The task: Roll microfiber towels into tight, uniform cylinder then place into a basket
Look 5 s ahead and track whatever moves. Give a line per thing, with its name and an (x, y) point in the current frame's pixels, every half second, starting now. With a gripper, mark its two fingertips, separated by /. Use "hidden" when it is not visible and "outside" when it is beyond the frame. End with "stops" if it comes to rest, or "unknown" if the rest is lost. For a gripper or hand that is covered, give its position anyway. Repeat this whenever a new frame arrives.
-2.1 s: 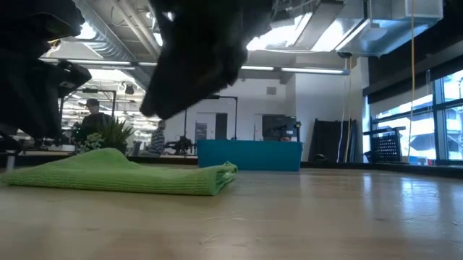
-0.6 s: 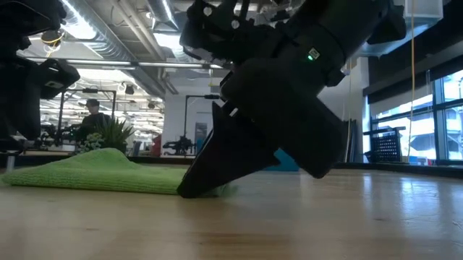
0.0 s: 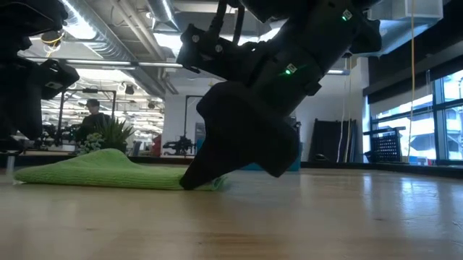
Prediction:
green microfiber towel: (123, 174) (123, 174) (122, 174) (117, 173) (113, 170) (133, 170) (154, 169) (169, 169) (181, 170) stops
robot's left gripper: (34, 136)/(7, 136) (55, 136)/(23, 137) (61, 179)/(34, 190) (40, 189)/(39, 190) (31, 158)/(31, 158) (79, 145)/(79, 145) (116, 145)/(116, 145) (132, 150)/(132, 150) (151, 147)/(151, 147) (123, 154)/(123, 154) (131, 148)/(131, 148)
robot's right gripper: (185, 187)/(186, 186) (185, 188)/(186, 187) (185, 188)/(185, 187) (184, 188)/(184, 187) (183, 190)/(183, 189) (183, 190)/(183, 189) (183, 190)/(183, 189) (182, 190)/(182, 189) (182, 190)/(182, 189) (179, 198)/(179, 198) (181, 207)/(181, 207)

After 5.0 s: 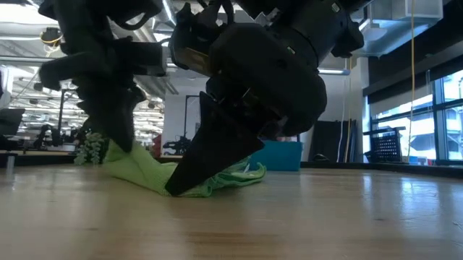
green microfiber towel: (183, 173) (191, 173) (203, 174) (205, 174) (207, 169) (206, 162) (200, 157) (193, 152) (188, 150) (184, 159) (179, 168)
robot's left gripper: (131, 148)/(131, 148) (153, 142)/(153, 142) (173, 154)/(173, 154) (168, 172)/(168, 172) (162, 176)/(162, 176) (152, 179)/(152, 179) (138, 181)/(138, 181) (135, 182)/(135, 182) (132, 182)/(132, 182) (128, 183)/(128, 183) (121, 183)/(121, 183)
robot's right gripper: (181, 207)/(181, 207) (181, 207)/(181, 207) (178, 205)/(178, 204) (176, 201)/(176, 201) (183, 171)/(183, 171) (202, 148)/(203, 148) (212, 138)/(212, 138) (193, 118)/(193, 119) (174, 113)/(174, 114) (205, 134)/(206, 135) (211, 167)/(212, 167)

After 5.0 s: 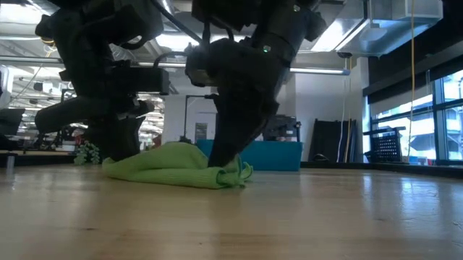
green microfiber towel: (179, 168) (179, 165) (176, 165) (172, 168) (169, 169) (170, 168) (170, 168) (148, 167) (136, 169) (136, 171) (139, 172)
robot's left gripper: (121, 183)/(121, 183) (121, 183)/(121, 183) (122, 183)/(122, 183) (123, 158)/(123, 158) (125, 157)/(125, 157) (134, 149)/(131, 154) (138, 121)/(135, 125) (100, 100)/(96, 101) (73, 125)/(62, 126) (115, 146)/(106, 148) (110, 160)/(102, 163)
robot's right gripper: (211, 167)/(212, 167) (198, 146)/(198, 146) (211, 171)/(212, 171) (217, 185)/(218, 185) (216, 185)/(216, 185) (216, 186)/(216, 186) (216, 186)/(216, 186) (206, 184)/(206, 184) (202, 184)/(203, 184) stops

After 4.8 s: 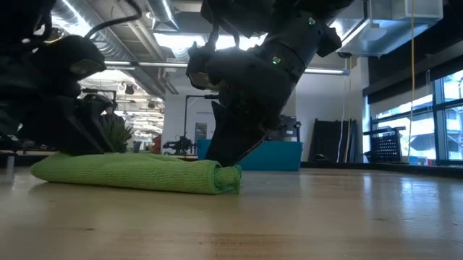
green microfiber towel: (136, 173) (143, 172) stops
robot's left gripper: (112, 153)/(104, 156) (115, 174)/(108, 178) (112, 177)/(105, 182) stops
robot's right gripper: (202, 183)/(202, 183) (201, 182)/(202, 182) (200, 181)/(201, 181) (188, 173)/(191, 175) (183, 158)/(189, 161) (185, 108)/(189, 115) (157, 116)/(159, 114) (160, 169)/(164, 157) (165, 170)/(170, 157) (180, 204)/(187, 188) (185, 197)/(186, 196)

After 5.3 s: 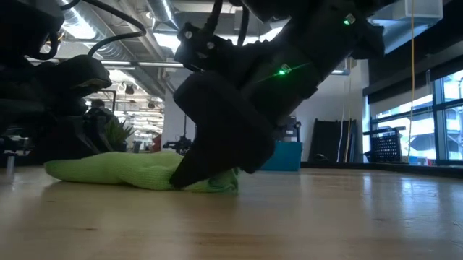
green microfiber towel: (144, 172) (145, 173) (143, 170) (136, 168) (132, 163) (132, 156) (134, 154) (130, 154) (125, 155) (126, 158) (134, 160)
robot's left gripper: (111, 178)/(104, 183) (112, 177)/(105, 181) (109, 177)/(100, 183) (104, 167)/(93, 173) (89, 139)/(77, 143) (75, 137)/(60, 141) (77, 153)/(64, 159) (79, 150)/(79, 151) (64, 135)/(64, 135) (59, 156)/(59, 156) (67, 122)/(67, 122)
robot's right gripper: (182, 198)/(184, 197) (170, 190)/(171, 190) (157, 174)/(159, 175) (152, 163)/(153, 164) (152, 160)/(153, 161) (140, 137)/(142, 139) (136, 129)/(137, 131) (139, 133)/(140, 136) (154, 147)/(155, 149) (162, 130)/(163, 133) (176, 154)/(177, 157)

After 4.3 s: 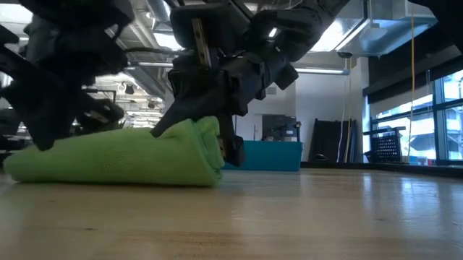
green microfiber towel: (123, 157) (131, 160) (138, 162) (150, 164) (162, 166) (170, 166) (178, 166) (184, 163) (190, 160) (195, 158) (195, 157)
robot's left gripper: (44, 150)/(44, 150) (83, 130)/(83, 130) (77, 126)/(77, 126) (92, 132)/(92, 132) (122, 156)/(122, 156) (137, 145)/(137, 145) (158, 146)/(158, 146) (163, 166)/(163, 166) (151, 176)/(151, 176) (146, 179)/(146, 179) (144, 179)/(144, 179)
robot's right gripper: (157, 137)/(158, 140) (173, 141)/(174, 145) (183, 174)/(184, 176) (190, 196)/(191, 198) (189, 198)/(190, 199) (188, 197)/(190, 199) (188, 197)/(189, 199) (188, 196)/(189, 198) (197, 158)/(198, 160) (204, 134)/(205, 136) (219, 135)/(220, 137)

